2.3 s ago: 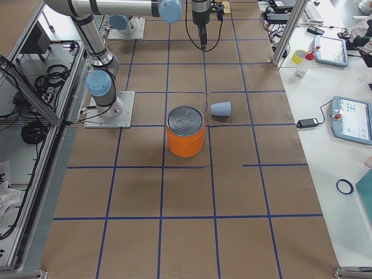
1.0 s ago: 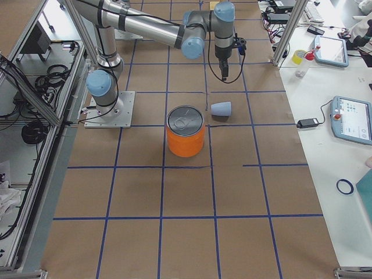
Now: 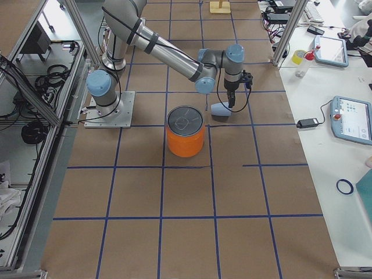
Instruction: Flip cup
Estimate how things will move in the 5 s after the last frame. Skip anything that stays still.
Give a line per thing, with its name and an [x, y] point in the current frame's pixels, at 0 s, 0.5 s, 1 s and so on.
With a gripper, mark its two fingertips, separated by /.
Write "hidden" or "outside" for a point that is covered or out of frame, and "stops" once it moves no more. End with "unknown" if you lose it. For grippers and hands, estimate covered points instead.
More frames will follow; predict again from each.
light blue cup: [221, 109] [221, 109] [221, 109] [221, 104] [221, 93] [221, 82] [219, 72] [213, 62] [208, 53] stops
robot's right gripper: [229, 95]/[230, 108] [227, 100]/[228, 112] [226, 104]/[227, 117] [226, 106]/[227, 119] [226, 107]/[227, 118] [229, 91]/[231, 101] [219, 61]/[225, 69] [209, 51]/[219, 55] [203, 50]/[215, 50] [199, 50]/[210, 48] [199, 51]/[210, 49]

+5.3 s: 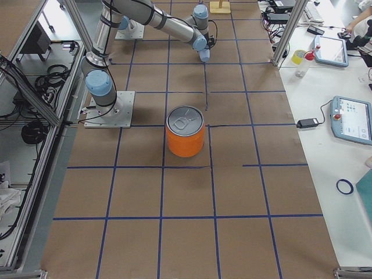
light blue cup: [205, 54] [205, 55] [207, 53] [207, 52] [206, 52] [204, 52] [204, 52] [205, 50] [207, 47] [212, 40] [218, 29]
robot's left gripper: outside outside outside outside outside/[200, 5] [206, 22]/[207, 25] [205, 36]/[208, 38] [204, 46]/[207, 47] [205, 50]/[207, 51] [215, 44]/[215, 45] [221, 34]/[221, 34]
robot's right gripper: [199, 52]/[209, 50] [199, 52]/[210, 50] [202, 50]/[215, 49] [201, 43]/[215, 45] [199, 40]/[212, 46] [198, 41]/[208, 51] [202, 42]/[205, 53] [201, 39]/[202, 50] [199, 37]/[199, 48] [205, 37]/[206, 48] [203, 34]/[204, 46]

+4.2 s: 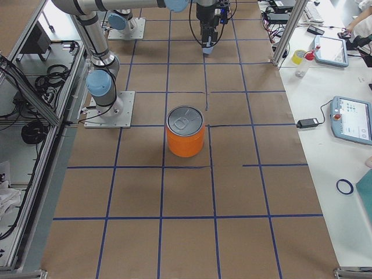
light blue cup: [208, 45] [215, 34] [219, 27] [220, 24] stops
robot's left gripper: [211, 48]/[211, 48] [217, 41]/[217, 41] [224, 29]/[224, 29] [223, 25]/[224, 25] [222, 26]/[222, 27] [222, 23]/[223, 26] [217, 10]/[220, 16] outside outside outside outside
robot's right gripper: [203, 36]/[203, 48] [204, 36]/[205, 48] [202, 33]/[203, 45] [204, 35]/[205, 47] [204, 38]/[205, 49] [203, 35]/[205, 46] [210, 32]/[211, 44] stops

